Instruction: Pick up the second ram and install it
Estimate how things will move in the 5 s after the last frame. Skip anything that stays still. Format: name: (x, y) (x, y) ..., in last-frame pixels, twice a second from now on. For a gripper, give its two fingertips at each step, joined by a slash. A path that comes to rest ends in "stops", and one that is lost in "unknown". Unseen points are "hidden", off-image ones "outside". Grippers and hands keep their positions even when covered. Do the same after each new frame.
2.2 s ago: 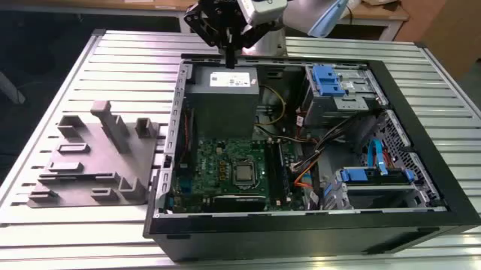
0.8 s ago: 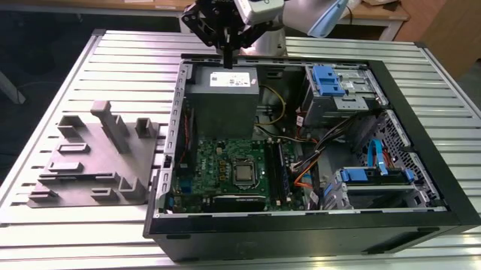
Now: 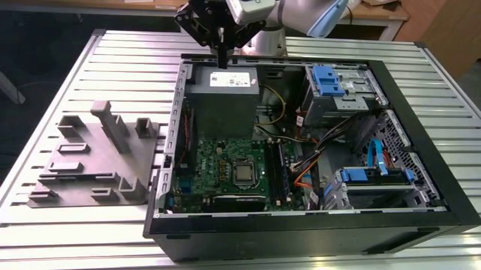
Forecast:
gripper: (224, 67)/(224, 67) (221, 67)/(221, 67) (217, 67)/(217, 67) (213, 67)/(213, 67) (208, 67)/(208, 67) (204, 67)/(204, 67) (201, 67)/(201, 67) (197, 67)/(197, 67) (193, 67)/(193, 67) (188, 67)/(188, 67) (183, 66)/(183, 66)

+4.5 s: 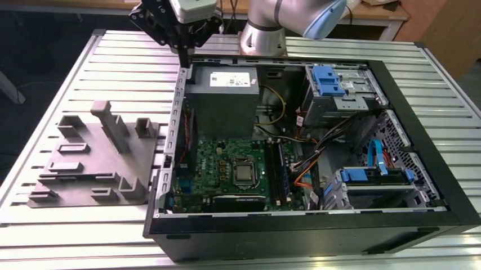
gripper: (188, 67)/(188, 67) (183, 66)/(183, 66) (176, 66)/(176, 66) (170, 66)/(170, 66) (164, 66)/(164, 66) (156, 66)/(156, 66) (149, 66)/(149, 66) (141, 66)/(141, 66) (133, 66)/(133, 66) (126, 66)/(126, 66) (117, 67)/(117, 67)

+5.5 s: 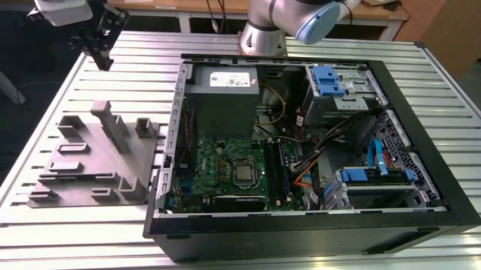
gripper: (110, 68)/(110, 68) (105, 71)/(105, 71) (100, 76)/(100, 76) (94, 83)/(94, 83) (87, 91)/(87, 91) (80, 100)/(80, 100) (73, 108)/(73, 108) (67, 115)/(67, 115) (62, 121)/(62, 121) (58, 125)/(58, 125) (57, 130)/(57, 130)

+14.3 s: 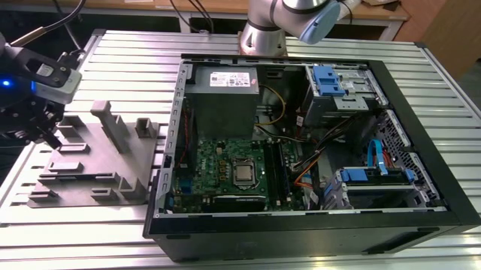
gripper: (57, 146)/(57, 146) (57, 147)/(57, 147) (57, 148)/(57, 148) (58, 148)/(58, 148) (58, 149)/(58, 149) (59, 151)/(59, 151) (59, 151)/(59, 151) (59, 152)/(59, 152) (60, 155)/(60, 155) (61, 159)/(61, 159) (63, 161)/(63, 161)

